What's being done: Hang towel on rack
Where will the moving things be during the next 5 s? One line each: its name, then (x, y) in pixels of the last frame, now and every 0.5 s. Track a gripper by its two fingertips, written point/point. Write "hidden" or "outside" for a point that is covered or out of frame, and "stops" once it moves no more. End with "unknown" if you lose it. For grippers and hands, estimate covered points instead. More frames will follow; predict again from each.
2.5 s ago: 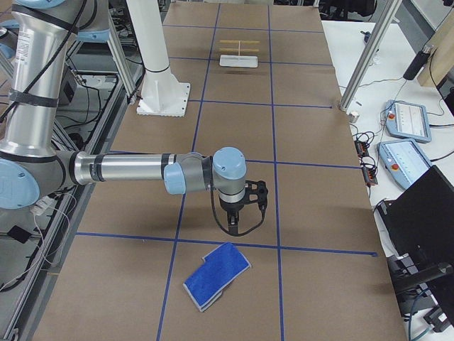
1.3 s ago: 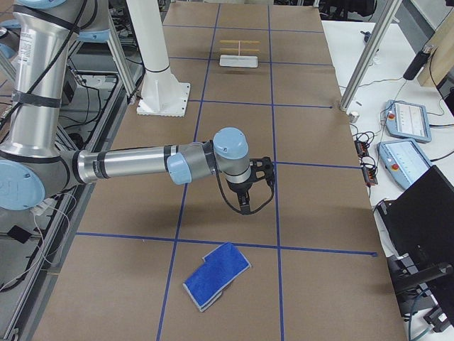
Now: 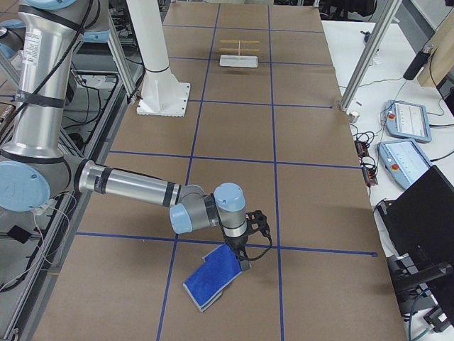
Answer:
blue towel: (217, 276) (217, 276) (217, 276) (217, 278) (216, 279) (219, 274) (223, 261) (228, 248) (245, 217) (269, 176) (273, 145)
robot's left gripper: outside outside outside outside outside outside outside outside outside outside (272, 4)/(272, 5)
robot's right gripper: (236, 245)/(244, 267) (239, 237)/(246, 259) (231, 236)/(238, 257) (228, 238)/(236, 257) (230, 246)/(234, 254) (232, 250)/(233, 250) (236, 245)/(236, 245) (245, 231)/(245, 231) (263, 195)/(263, 195) (279, 156)/(280, 156) (283, 118)/(283, 118)

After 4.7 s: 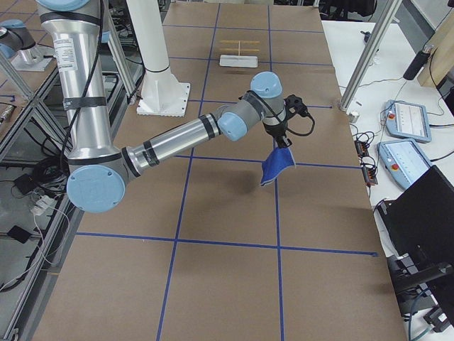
blue towel: (277, 164) (271, 137) (265, 109) (260, 90) (256, 81) (251, 72) stops
robot's left gripper: outside (271, 8)/(274, 8) (271, 21)/(277, 18) (265, 38)/(272, 34) (258, 51)/(266, 47) (253, 54)/(263, 51) (251, 56)/(261, 52) (250, 55)/(261, 52) (252, 58)/(261, 55) stops
robot's right gripper: (281, 145)/(281, 145) (282, 108)/(282, 108) (271, 87)/(271, 87) (258, 72)/(258, 72) (252, 56)/(252, 56) (252, 54)/(252, 54) (253, 53)/(253, 53) (253, 57)/(253, 57) stops

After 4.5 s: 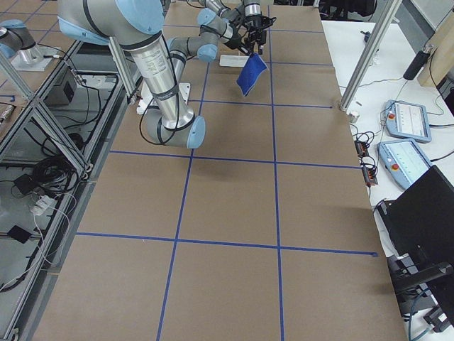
blue towel: (251, 73) (251, 74) (250, 74) hidden hidden hidden hidden (248, 51) stops
robot's left gripper: (253, 58)/(261, 55) (256, 58)/(259, 57) (257, 58)/(257, 57) (257, 56)/(257, 56) (253, 49)/(253, 49) (253, 40)/(253, 40) (252, 33)/(252, 33) (250, 28)/(250, 28) (253, 22)/(253, 22) (254, 19)/(255, 19) (262, 1)/(260, 6)
robot's right gripper: (252, 56)/(252, 56) (252, 57)/(252, 57) (252, 57)/(252, 57) (249, 51)/(253, 56) (258, 68)/(266, 79) (275, 94)/(281, 106) (283, 119)/(291, 131) (285, 133)/(295, 145) (286, 139)/(296, 151) (285, 145)/(295, 159) (284, 174)/(294, 191)

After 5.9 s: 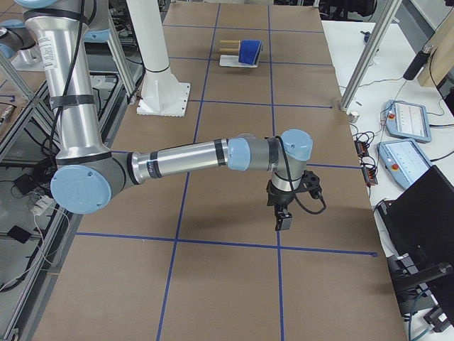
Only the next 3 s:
robot's right gripper: (270, 206)/(278, 229) (253, 222)/(259, 246) (252, 222)/(257, 246) (252, 220)/(257, 244) (251, 218)/(256, 242) (250, 215)/(255, 240) (244, 212)/(249, 236)

